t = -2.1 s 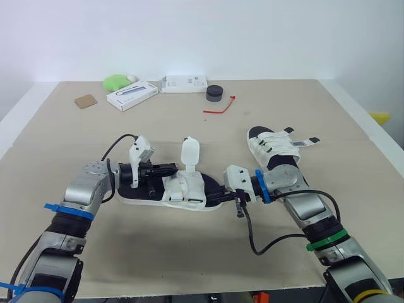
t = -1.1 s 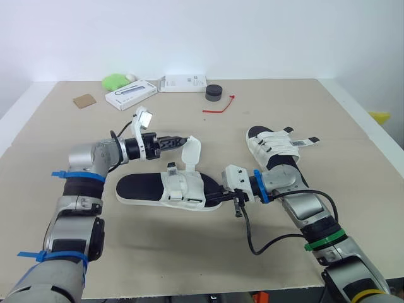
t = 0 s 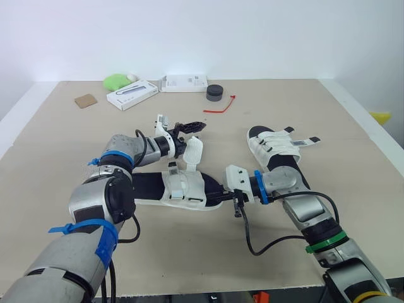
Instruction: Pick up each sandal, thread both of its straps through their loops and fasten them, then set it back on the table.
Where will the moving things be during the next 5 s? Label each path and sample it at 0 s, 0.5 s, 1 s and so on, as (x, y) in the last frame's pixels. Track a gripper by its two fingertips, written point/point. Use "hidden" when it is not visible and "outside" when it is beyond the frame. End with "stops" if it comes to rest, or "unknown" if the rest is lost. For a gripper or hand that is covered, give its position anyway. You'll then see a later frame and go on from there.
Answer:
left gripper: (206, 124)/(197, 143) (203, 131)/(201, 134) (209, 140)/(207, 140) (207, 153)/(206, 150) (197, 169)/(198, 167) (194, 176)/(196, 172) (189, 178)/(194, 160) (178, 217)/(177, 192) (182, 244)/(176, 214) (189, 237)/(182, 213) (191, 222)/(186, 206)

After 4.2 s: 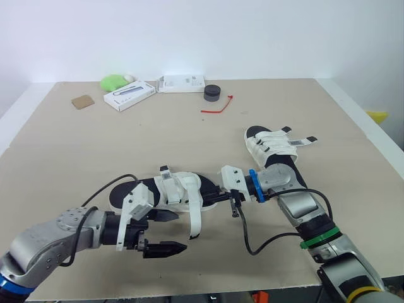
left gripper: (187, 247)/(179, 217) (189, 231)/(183, 210) (191, 216)/(187, 204) (193, 200)/(191, 198) (198, 180)/(196, 177) (198, 187)/(196, 185) (198, 188)/(196, 186) (198, 189)/(196, 187) (199, 192)/(197, 189) stops

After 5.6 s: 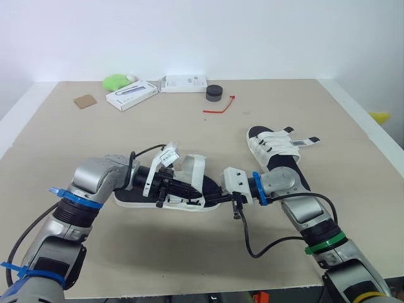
left gripper: (203, 196)/(201, 193) (202, 194)/(200, 193) (202, 201)/(200, 199) (203, 195)/(202, 193) (205, 189)/(203, 187) (206, 183)/(205, 181) (206, 174)/(205, 172) (208, 177)/(206, 172) (206, 181)/(202, 172) (206, 182)/(201, 171) (202, 190)/(199, 171)

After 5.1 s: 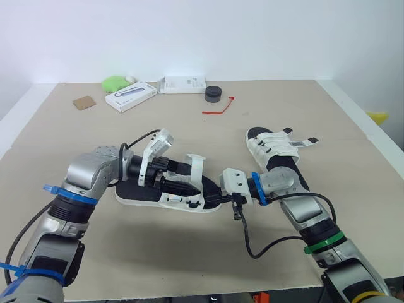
left gripper: (201, 192)/(199, 172) (201, 192)/(199, 177) (202, 190)/(199, 183) (200, 196)/(198, 193) (199, 202)/(198, 197) (202, 197)/(200, 188) (205, 183)/(202, 178) (199, 196)/(196, 190) (195, 213)/(192, 198) (191, 231)/(189, 206) (189, 243)/(186, 212)

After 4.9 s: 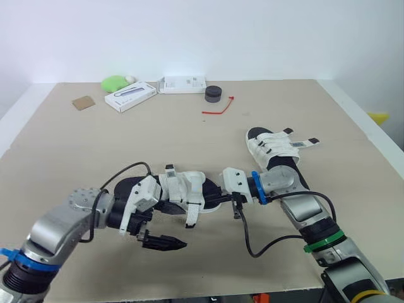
left gripper: (187, 244)/(186, 212) (196, 240)/(190, 212) (195, 230)/(194, 226) (186, 256)/(185, 253) (178, 253)/(183, 239) (171, 249)/(182, 224) (193, 227)/(205, 208) (205, 223)/(208, 221) (201, 195)/(201, 192) (204, 179)/(202, 177) (203, 174)/(201, 172)

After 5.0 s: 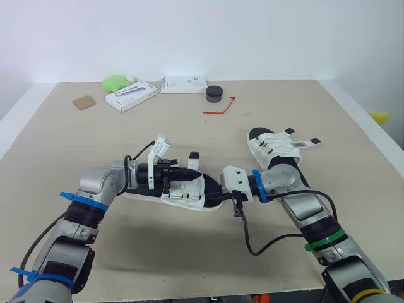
white and black sandal: (171, 189) (171, 189) (171, 189) (171, 189) (172, 189) (175, 189) (178, 189) (178, 189) (178, 172) (156, 150) (142, 145)
left gripper: (203, 174)/(201, 172) (198, 167)/(190, 155) (207, 163)/(205, 151) (198, 175)/(197, 172) (190, 161)/(188, 159) (171, 150)/(171, 146) (172, 173)/(175, 156) (182, 182)/(187, 165) (187, 162)/(188, 153) (160, 128)/(156, 124) (145, 118)/(136, 116)
right gripper: (205, 196)/(206, 200) (205, 196)/(206, 200) (205, 196)/(206, 200) (205, 196)/(206, 200) (206, 196)/(207, 197) (214, 193)/(215, 180) (234, 190)/(234, 165) (242, 186)/(243, 157) (240, 185)/(243, 155) (234, 182)/(236, 151) (229, 178)/(233, 148)

